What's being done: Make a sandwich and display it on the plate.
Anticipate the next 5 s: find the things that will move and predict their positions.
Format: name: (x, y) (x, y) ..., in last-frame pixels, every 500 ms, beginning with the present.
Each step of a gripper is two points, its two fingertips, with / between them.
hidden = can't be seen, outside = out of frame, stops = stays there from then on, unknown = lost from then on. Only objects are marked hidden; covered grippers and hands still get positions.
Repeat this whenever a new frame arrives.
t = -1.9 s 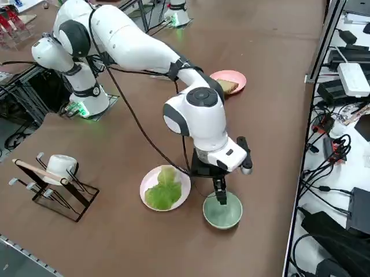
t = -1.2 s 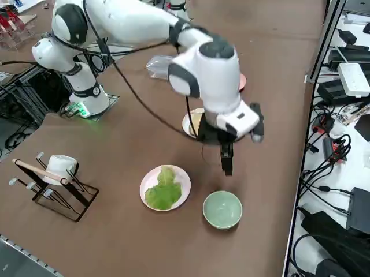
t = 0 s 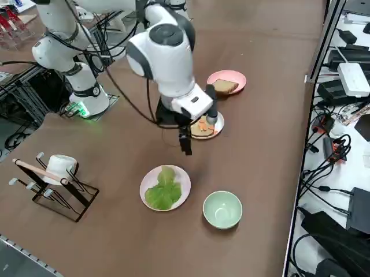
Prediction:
green lettuce leaf: (164, 190) (164, 190) (164, 190) (164, 190) (164, 190) (164, 191) (165, 191) (169, 179) (177, 155) (188, 133) (201, 114)
gripper: (189, 153)/(189, 132) (168, 177)/(166, 156) (159, 186)/(157, 167) (157, 193)/(154, 175) (159, 196)/(155, 179) (158, 198)/(155, 185) (158, 194)/(157, 192) (160, 190)/(160, 189) (165, 165)/(165, 164) (184, 130)/(184, 129) (198, 114)/(198, 113)

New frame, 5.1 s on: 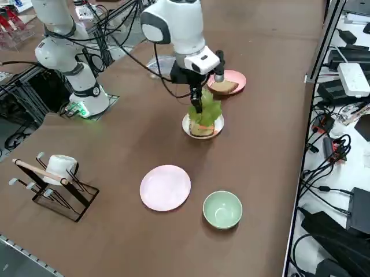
green lettuce leaf: (205, 110) (204, 114) (204, 118) (204, 121) (204, 122) stops
gripper: (200, 110)/(200, 109) (202, 109)/(202, 108) (202, 117)/(202, 117) (200, 121)/(200, 120) (199, 122)/(199, 120) (199, 125)/(200, 112) (200, 106)/(203, 91) (208, 83)/(214, 68) (215, 83)/(223, 71) (213, 90)/(222, 78) (212, 92)/(222, 79)

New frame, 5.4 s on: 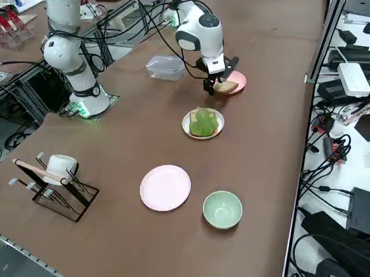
slice of bread: (225, 87) (226, 87) (226, 87) (226, 86) (227, 83) (223, 84) (217, 86) (214, 88) hidden hidden hidden
gripper: (212, 94)/(221, 82) (212, 97)/(221, 85) (213, 97)/(220, 88) (218, 92)/(220, 89) (220, 83)/(221, 81) (220, 69)/(221, 68) (214, 75)/(214, 74) (201, 96)/(201, 94) (198, 104)/(198, 102) (196, 112)/(196, 110) (196, 115)/(196, 113)

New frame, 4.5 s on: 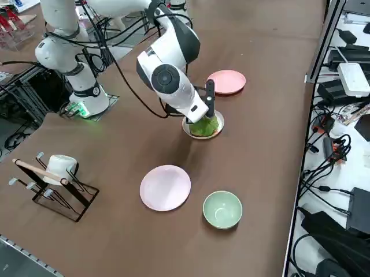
gripper: (196, 112)/(196, 110) (196, 115)/(196, 113) (195, 115)/(195, 113) (196, 122)/(196, 119) (198, 127)/(197, 114) (201, 128)/(200, 107) (206, 125)/(204, 103) (209, 91)/(210, 72) (195, 43)/(203, 27) (178, 26)/(190, 13) (160, 23)/(174, 12)

